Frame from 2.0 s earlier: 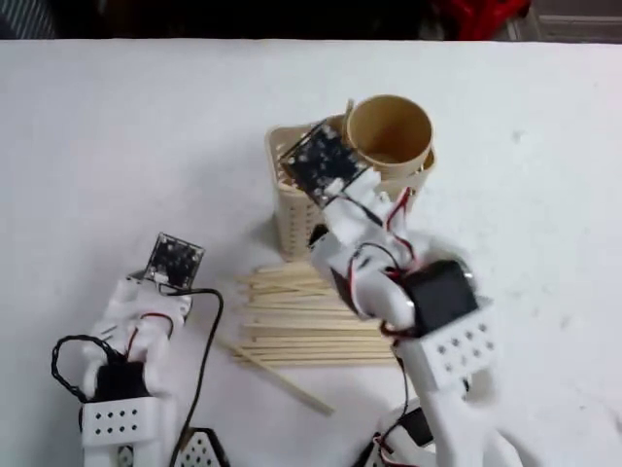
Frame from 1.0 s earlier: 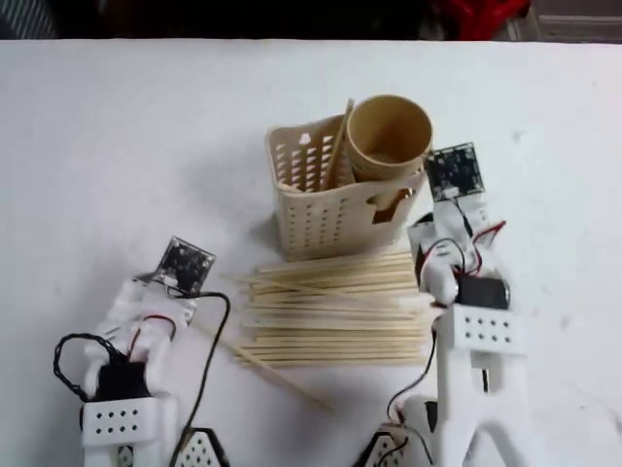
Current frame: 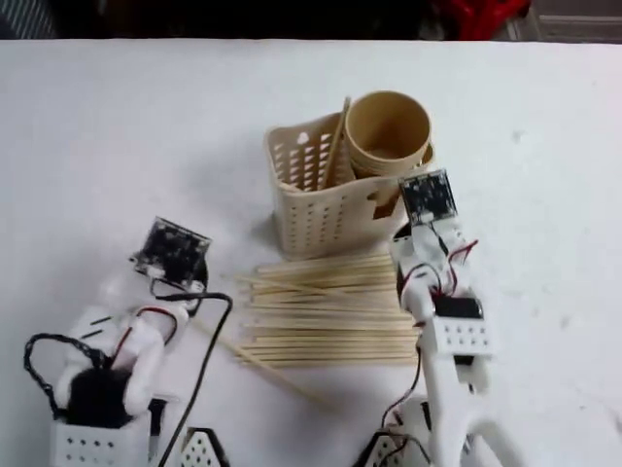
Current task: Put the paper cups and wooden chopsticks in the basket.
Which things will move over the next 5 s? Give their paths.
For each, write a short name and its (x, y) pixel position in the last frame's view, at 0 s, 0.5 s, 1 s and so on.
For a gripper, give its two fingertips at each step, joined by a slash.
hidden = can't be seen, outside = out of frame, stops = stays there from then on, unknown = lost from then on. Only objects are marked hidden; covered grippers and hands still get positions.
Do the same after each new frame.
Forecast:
wooden chopstick: (257, 361) (257, 361) (257, 361) (257, 361) (255, 359) (256, 337) (259, 302) (328, 187) (332, 78) (316, 118) (300, 158)
left gripper: (194, 259)/(201, 263) (144, 243)/(152, 244) (43, 267)/(50, 264) outside outside outside outside (80, 239)/(87, 240) (142, 311)/(149, 313) stops
right gripper: (402, 228)/(424, 223) (375, 274)/(395, 261) (299, 333)/(314, 315) (231, 351)/(245, 330) (213, 342)/(221, 330) (218, 309)/(224, 303) (220, 259)/(226, 253) (295, 134)/(308, 131) (315, 27)/(350, 23) (317, 55)/(355, 51) (318, 83)/(361, 78)

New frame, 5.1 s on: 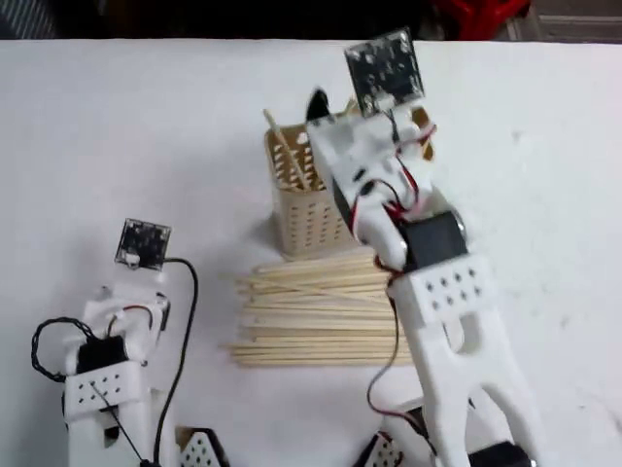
wooden chopstick: (332, 363) (332, 363) (332, 363) (332, 361) (332, 358) (332, 354) (332, 348) (332, 336) (335, 313) (306, 390) (300, 398)
right gripper: (319, 89)/(362, 84) (344, 236)/(365, 219) (327, 316)/(336, 292) (309, 335)/(316, 311) (305, 350)/(308, 327) (301, 360)/(302, 341) (302, 350)/(303, 343) (294, 331)/(294, 324) (271, 231)/(278, 225) (290, 318)/(293, 309) (292, 385)/(293, 370)

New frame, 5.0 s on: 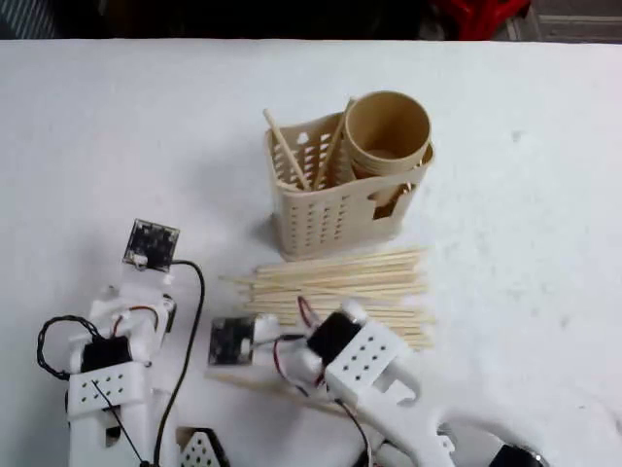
beige perforated basket: (344, 185) (344, 185) (344, 185) (344, 185) (344, 185) (344, 185) (344, 185) (346, 184) (354, 178) (364, 169) (369, 178)
stack of brown paper cups: (386, 141) (386, 141) (386, 141) (386, 141) (386, 141) (386, 141) (386, 141) (389, 140) (397, 132) (406, 121) (412, 134)
wooden chopstick: (296, 166) (296, 166) (296, 166) (296, 166) (296, 166) (296, 166) (296, 166) (298, 166) (306, 161) (318, 152) (321, 162)
wooden chopstick: (300, 398) (300, 398) (300, 398) (308, 391) (320, 341) (307, 232) (295, 122) (308, 116) (332, 143) (351, 144) (359, 154)
right gripper: (292, 385)/(293, 370) (289, 404)/(286, 385) (290, 398)/(289, 391) (295, 391)/(296, 384) (307, 339)/(310, 332) (297, 224)/(302, 219) (286, 109)/(295, 106) (301, 116)/(322, 112) (327, 155)/(360, 147) (348, 161)/(391, 148) (382, 214)/(395, 211)

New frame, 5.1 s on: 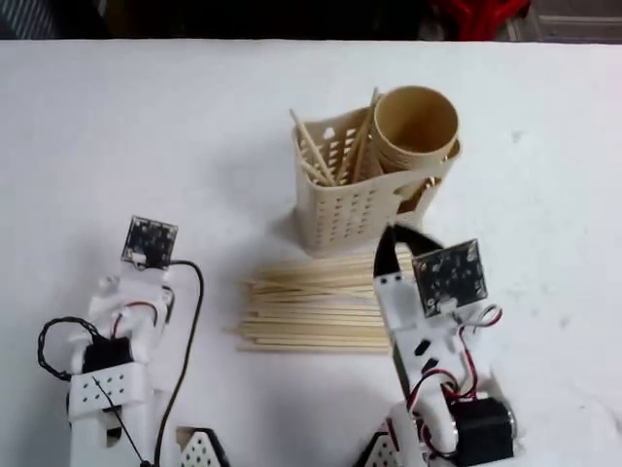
right gripper: (389, 225)/(396, 224) (376, 283)/(383, 280) (387, 318)/(394, 316) stops

